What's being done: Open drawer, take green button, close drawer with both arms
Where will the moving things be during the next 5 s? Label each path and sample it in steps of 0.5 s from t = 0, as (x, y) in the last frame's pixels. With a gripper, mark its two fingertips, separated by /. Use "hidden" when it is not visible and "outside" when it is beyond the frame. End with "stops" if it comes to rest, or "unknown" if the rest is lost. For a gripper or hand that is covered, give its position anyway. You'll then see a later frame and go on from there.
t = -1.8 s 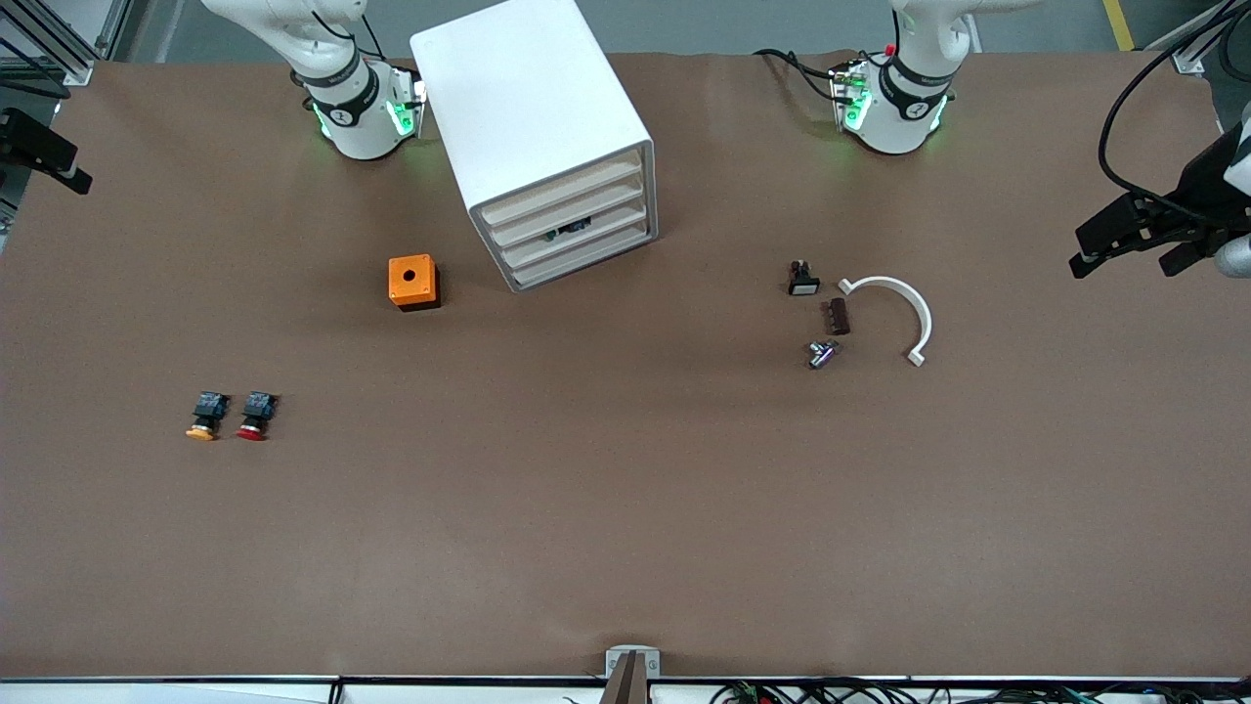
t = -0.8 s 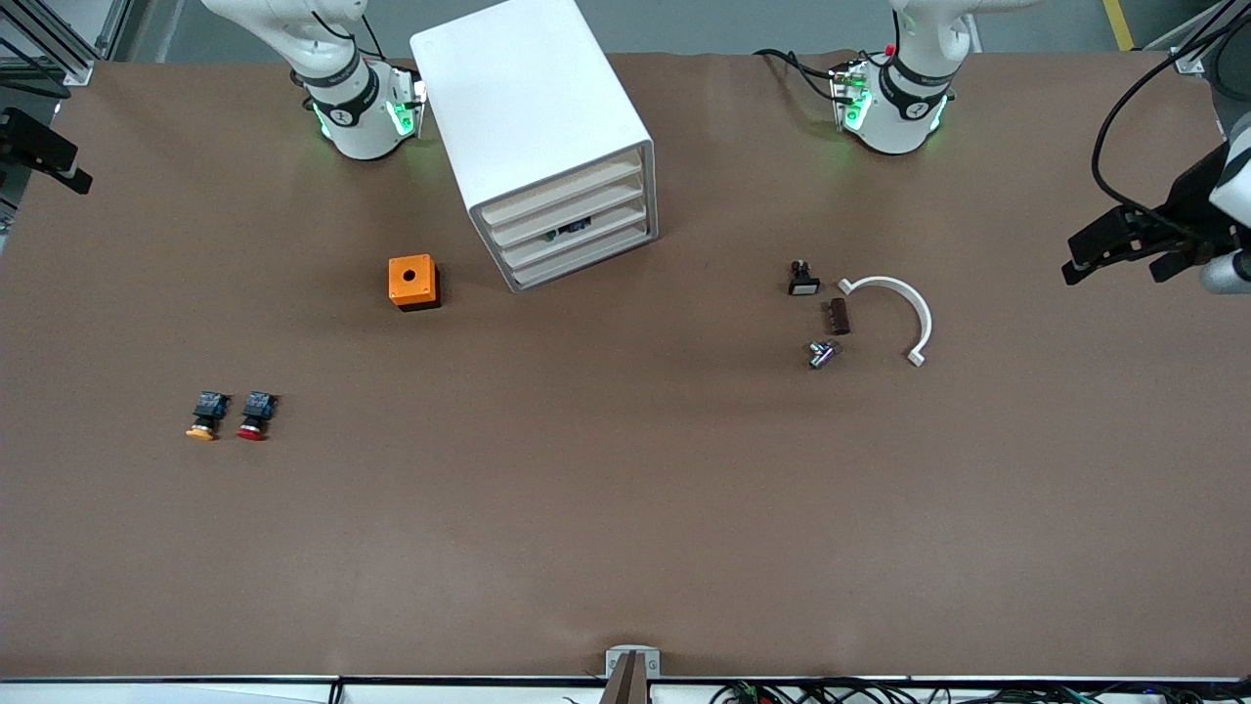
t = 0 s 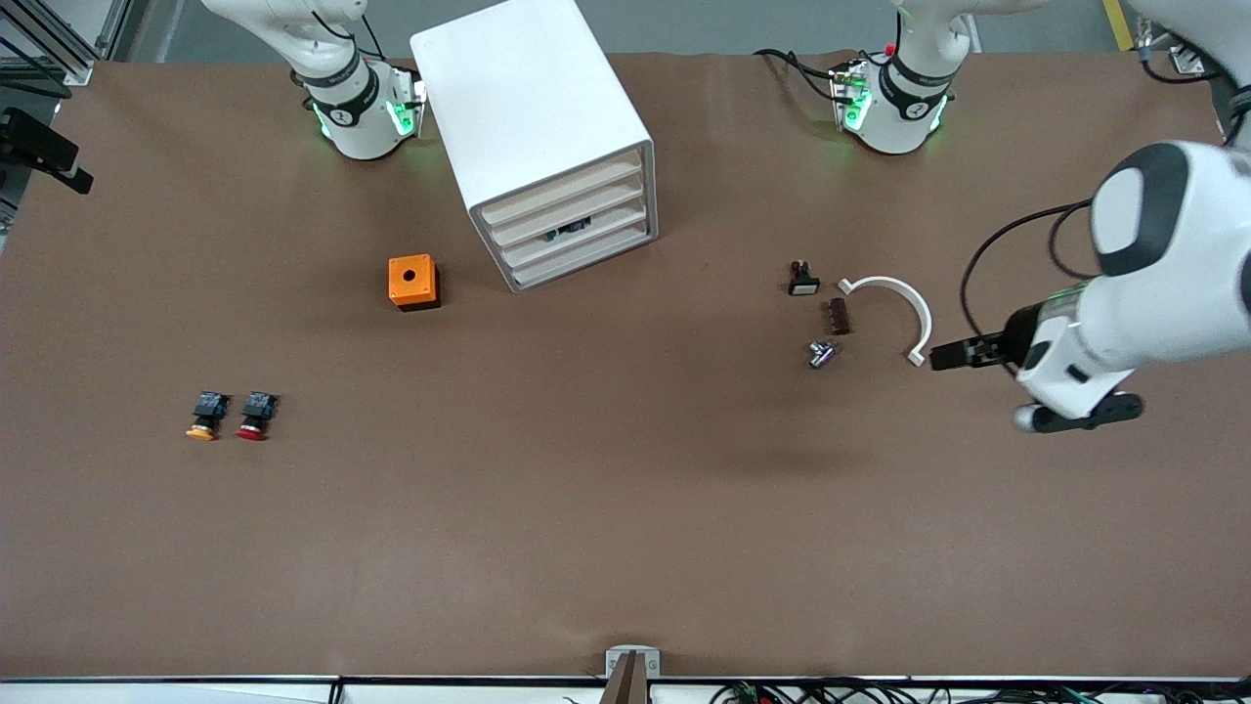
robot's left gripper: (938, 361)/(1000, 352) (846, 366)/(904, 347) (783, 357)/(835, 328) (724, 365)/(763, 325) (687, 354)/(707, 304) (639, 325)/(649, 275) (610, 282)/(615, 238) (618, 257)/(623, 219) (621, 248)/(624, 213) (617, 235)/(619, 208) (611, 214)/(612, 195)
robot's right gripper: (5, 182)/(87, 187) (5, 182)/(87, 187) (6, 182)/(88, 187) (7, 183)/(89, 187) (7, 183)/(89, 187) (7, 183)/(89, 187) (7, 183)/(89, 187) (7, 183)/(89, 187) (6, 183)/(88, 187) outside/(77, 186) outside/(55, 195)

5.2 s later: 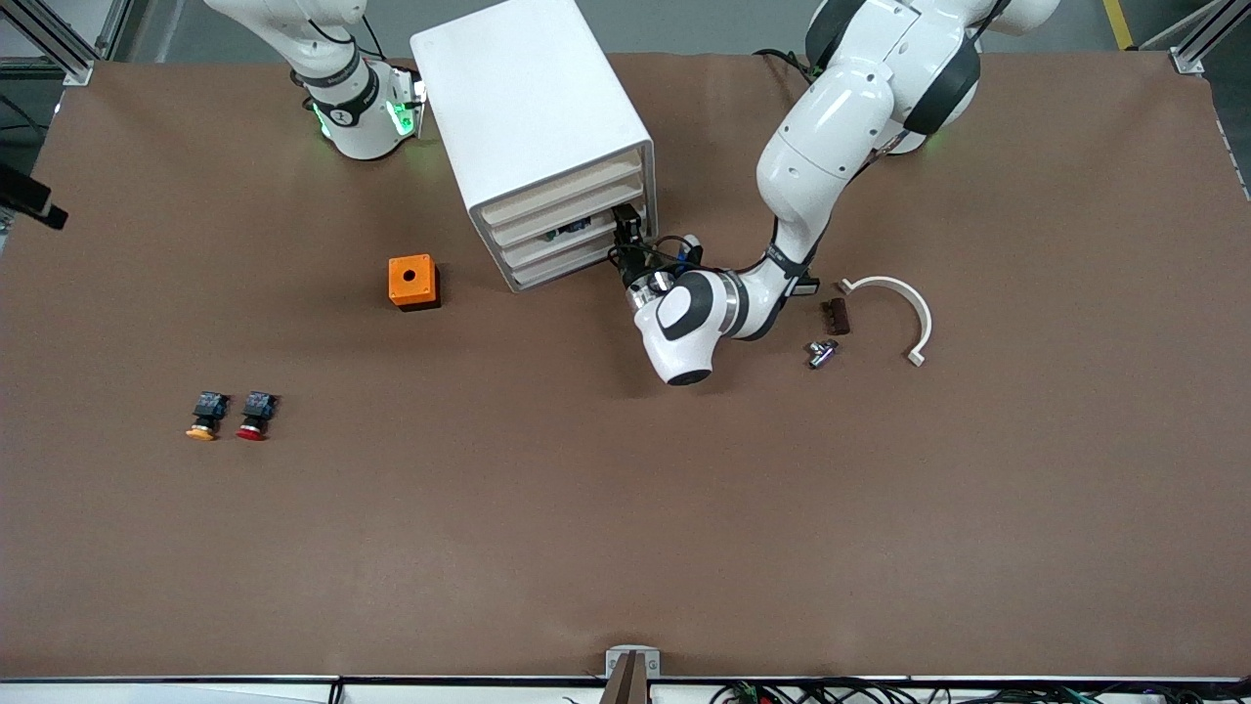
white drawer: (559, 205) (559, 205) (565, 217) (576, 244) stops
green push button: (569, 229) (569, 229) (571, 235) (584, 263) (588, 272) (588, 272) (588, 272) (588, 272) hidden hidden hidden
robot's left gripper: (611, 210)/(611, 197) (611, 205)/(611, 201) (616, 218)/(616, 214) (628, 253)/(627, 249) (631, 269)/(631, 259) (633, 310)/(639, 274) (640, 347)/(655, 303) (641, 363)/(664, 314) (644, 380)/(675, 334) (668, 403)/(705, 363) (695, 419)/(741, 391)
robot's right gripper: outside/(60, 220) (10, 276)/(84, 286) (30, 295)/(100, 310) (108, 283)/(167, 318) (168, 282)/(224, 321) (261, 290)/(306, 337) (360, 289)/(396, 338) (417, 298)/(444, 349) (488, 281)/(518, 329) (544, 271)/(577, 312) (567, 267)/(599, 307)

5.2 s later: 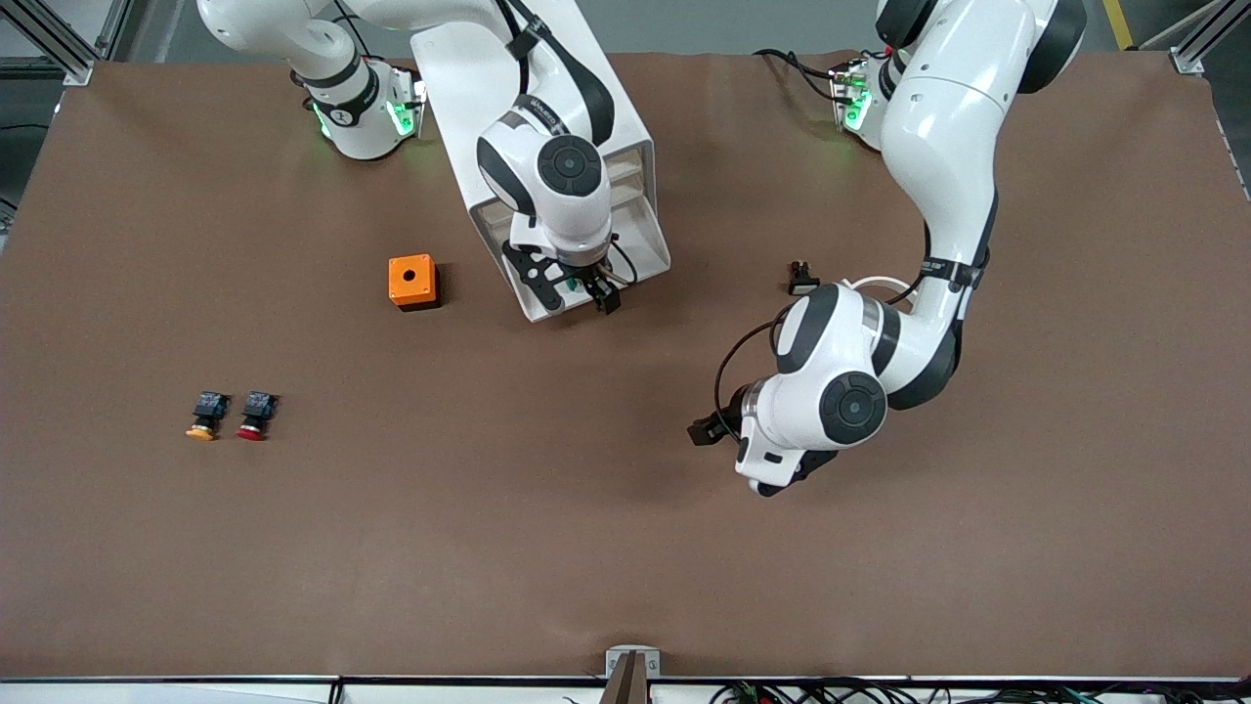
green push button: hidden hidden hidden (588, 272) (587, 271) (584, 270) hidden hidden (276, 413) (287, 414) (299, 417)
robot's left gripper: (699, 426)/(746, 399) (696, 427)/(744, 400) (691, 423)/(740, 399) (679, 417)/(729, 395) (670, 410)/(722, 390) (666, 408)/(718, 388) (644, 389)/(696, 372) (614, 366)/(667, 354) (594, 335)/(646, 325) (580, 315)/(631, 307) (567, 296)/(616, 290)
robot's right gripper: (569, 265)/(601, 305) (578, 256)/(610, 295) (577, 249)/(610, 287) (581, 247)/(610, 281) (593, 251)/(607, 269) (577, 261)/(592, 281) (479, 324)/(503, 336) (324, 378)/(349, 384) (274, 395)/(298, 397) (276, 402)/(300, 403) (292, 399)/(315, 401)

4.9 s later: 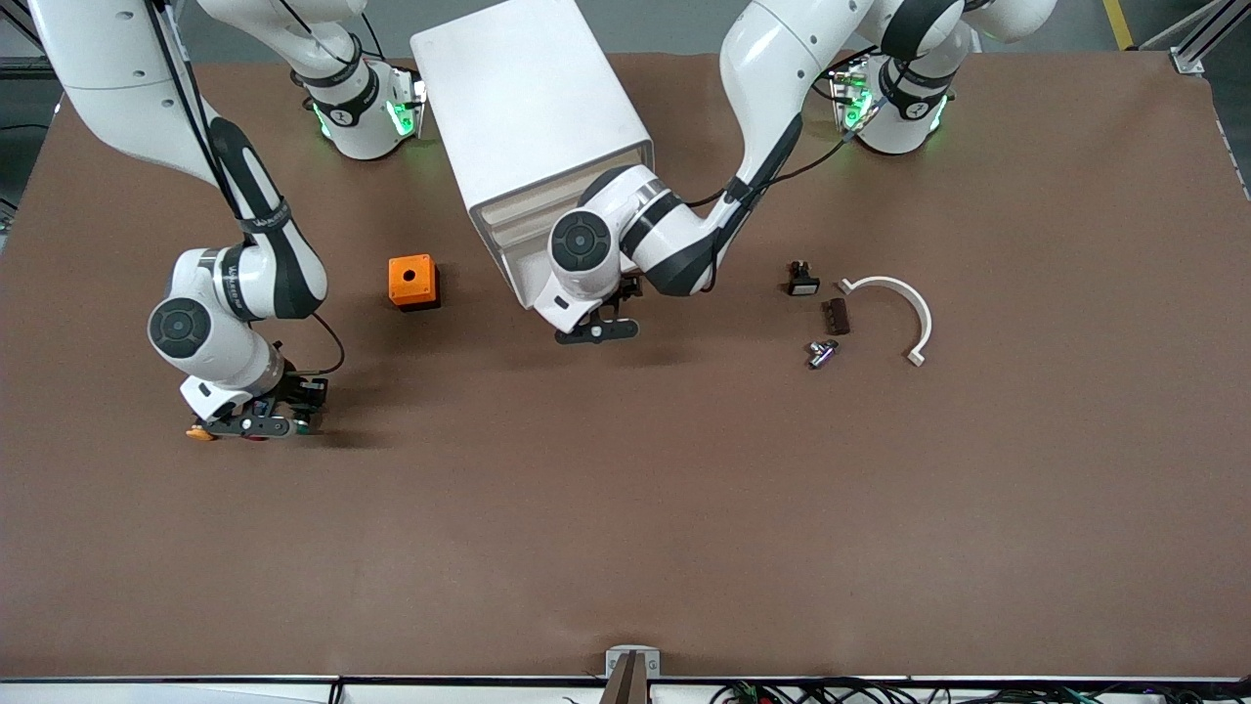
white drawer: (575, 239) (564, 215) (559, 205) stops
robot's left gripper: (571, 301)/(621, 295) (552, 273)/(601, 269) (544, 260)/(593, 255) (544, 263)/(593, 257) (577, 324)/(627, 310) (649, 392)/(697, 369) (708, 426)/(757, 401) (838, 390)/(898, 380) (954, 324)/(1022, 323) (959, 299)/(1026, 300) (1037, 271)/(1110, 274)
robot's right gripper: (291, 400)/(314, 401) (299, 399)/(322, 402) (296, 399)/(319, 402) (292, 400)/(315, 403) (293, 401)/(316, 404) (291, 406)/(314, 409) (278, 404)/(316, 410) (256, 401)/(310, 409) (218, 388)/(278, 399) (165, 328)/(235, 338) (118, 310)/(193, 313)

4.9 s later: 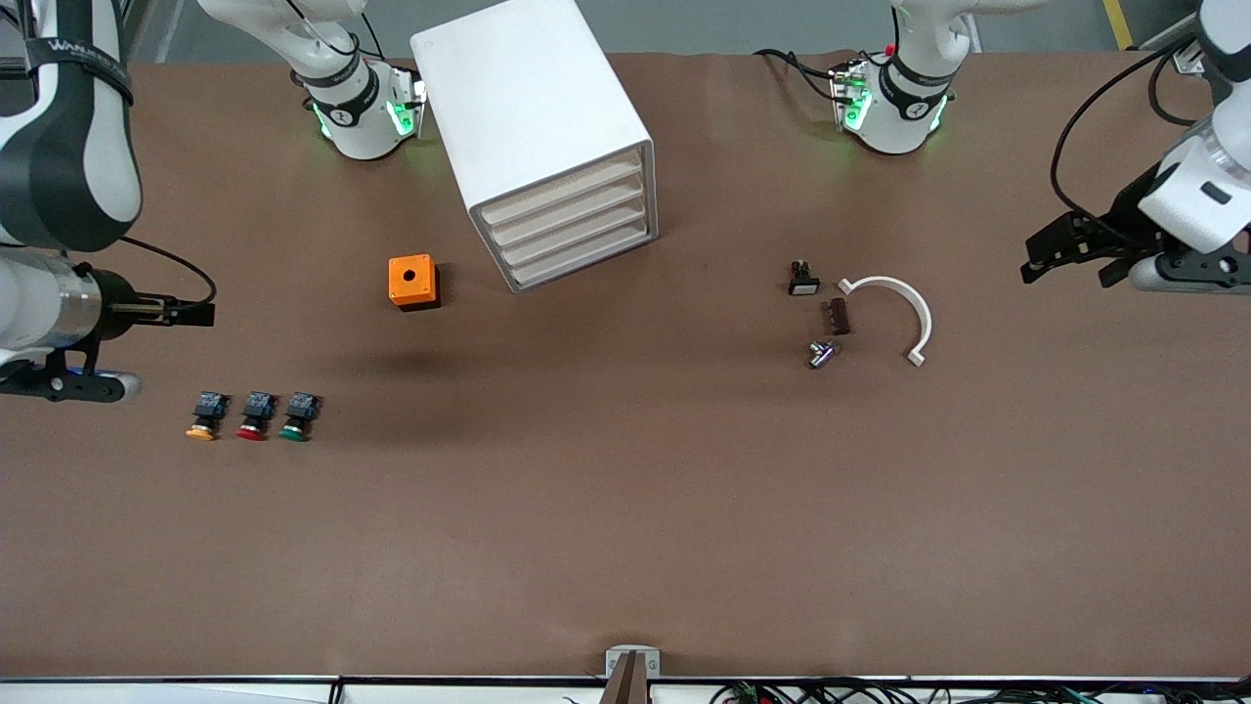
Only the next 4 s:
robot's left gripper: (1027, 277)/(1099, 280) (1056, 258)/(1136, 263) (1062, 245)/(1144, 249) (1052, 247)/(1133, 250) (1053, 247)/(1133, 251) (1054, 247)/(1135, 251) (1061, 255)/(1143, 257) stops
robot's right gripper: (132, 307)/(206, 313) (92, 311)/(169, 311) (73, 310)/(150, 312) (38, 294)/(121, 297) (5, 261)/(95, 264) outside/(72, 252) outside/(81, 227) stops

